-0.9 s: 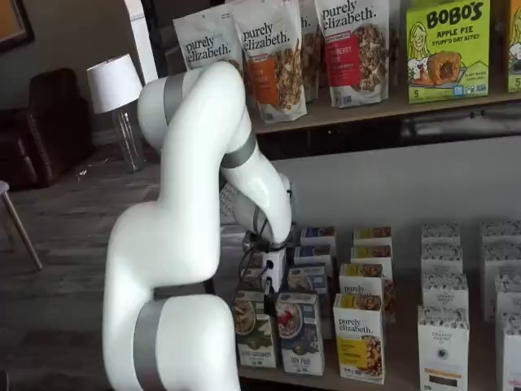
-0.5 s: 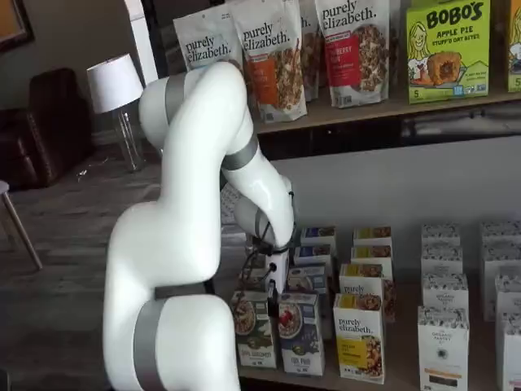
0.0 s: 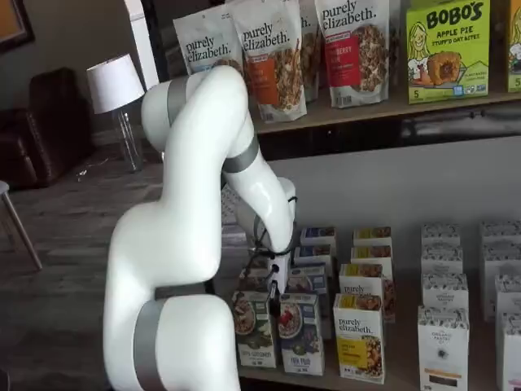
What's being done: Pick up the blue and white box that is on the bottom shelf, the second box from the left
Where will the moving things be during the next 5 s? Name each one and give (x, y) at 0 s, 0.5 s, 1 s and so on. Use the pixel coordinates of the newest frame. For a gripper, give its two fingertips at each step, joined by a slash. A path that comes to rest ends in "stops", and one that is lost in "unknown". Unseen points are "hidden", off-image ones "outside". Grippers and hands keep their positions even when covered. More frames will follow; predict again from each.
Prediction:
gripper: (275, 312)/(281, 285) (280, 312)/(286, 285) (283, 311)/(288, 285) (285, 310)/(291, 284) (287, 311)/(293, 286) (290, 315)/(295, 289) (293, 319)/(299, 296) (293, 320)/(299, 297) (294, 321)/(299, 297) (295, 319)/(299, 301) (294, 318)/(297, 304)

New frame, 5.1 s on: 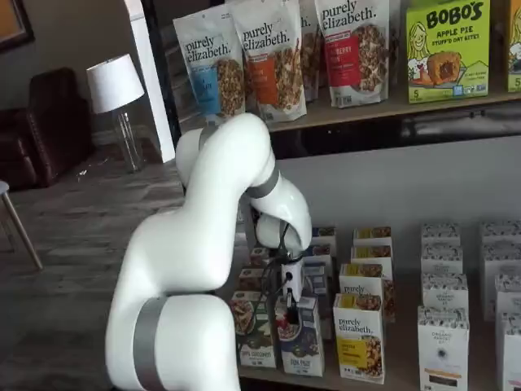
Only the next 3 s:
blue and white oatmeal box: (300, 336) (300, 337) (298, 340) (290, 338) (282, 336) (275, 336) (265, 328)
gripper: (293, 318)/(297, 304) (294, 318)/(296, 307) (291, 321)/(294, 310) (284, 321)/(287, 309) (276, 319)/(279, 306) (268, 318)/(272, 305) (260, 310)/(264, 297)

